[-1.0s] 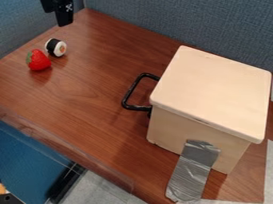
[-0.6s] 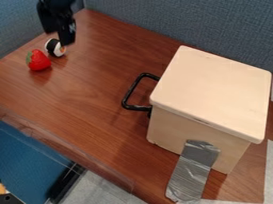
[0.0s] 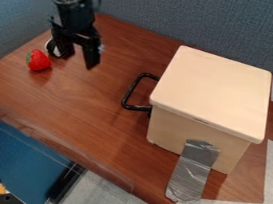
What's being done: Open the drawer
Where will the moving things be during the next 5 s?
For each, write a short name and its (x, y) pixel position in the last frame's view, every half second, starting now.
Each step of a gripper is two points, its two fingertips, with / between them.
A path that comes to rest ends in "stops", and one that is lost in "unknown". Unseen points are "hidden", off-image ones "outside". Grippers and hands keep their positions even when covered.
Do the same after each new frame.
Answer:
wooden drawer with red front and black handle: (199, 108) (199, 108) (199, 108) (199, 108) (199, 108) (196, 107) (183, 103) (171, 98) (152, 92) (139, 87) (135, 85)
black robot gripper: (67, 56)/(92, 68) (87, 71)/(114, 79) (100, 79)/(128, 86) (108, 87)/(136, 94) (110, 95)/(138, 101) (116, 100)/(130, 103) (106, 97)/(116, 99) (96, 94)/(103, 96) (79, 88)/(86, 89) (67, 82)/(76, 84) (60, 75)/(81, 78)

